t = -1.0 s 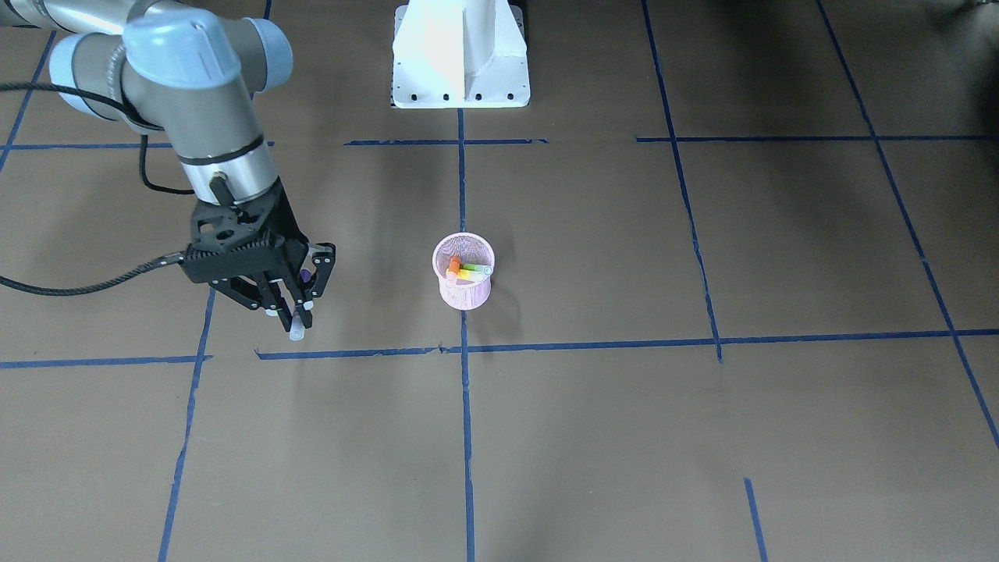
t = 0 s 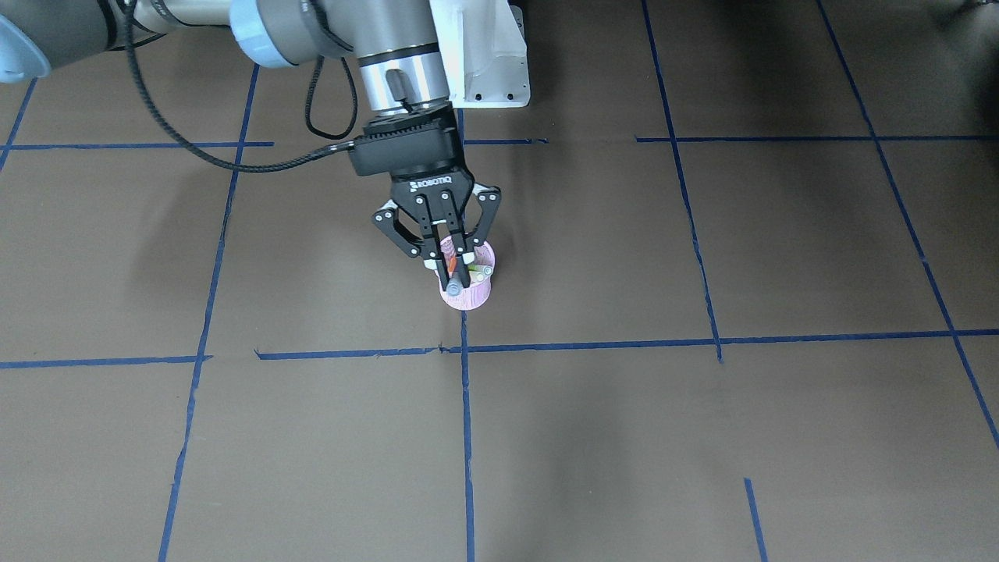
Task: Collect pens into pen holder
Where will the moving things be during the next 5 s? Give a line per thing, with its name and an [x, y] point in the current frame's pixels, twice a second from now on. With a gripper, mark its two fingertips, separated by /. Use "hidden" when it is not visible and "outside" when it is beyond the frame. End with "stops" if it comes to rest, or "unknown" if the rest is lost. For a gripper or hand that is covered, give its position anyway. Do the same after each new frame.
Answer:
robot's right gripper: [466, 288]/[451, 291] [477, 299]/[462, 301] [463, 301]/[450, 303] [477, 281]/[465, 282] [474, 275]/[462, 277] [487, 272]/[449, 276] [483, 262]/[416, 273] [374, 288]/[303, 301] [187, 304]/[115, 322] [4, 283]/outside outside

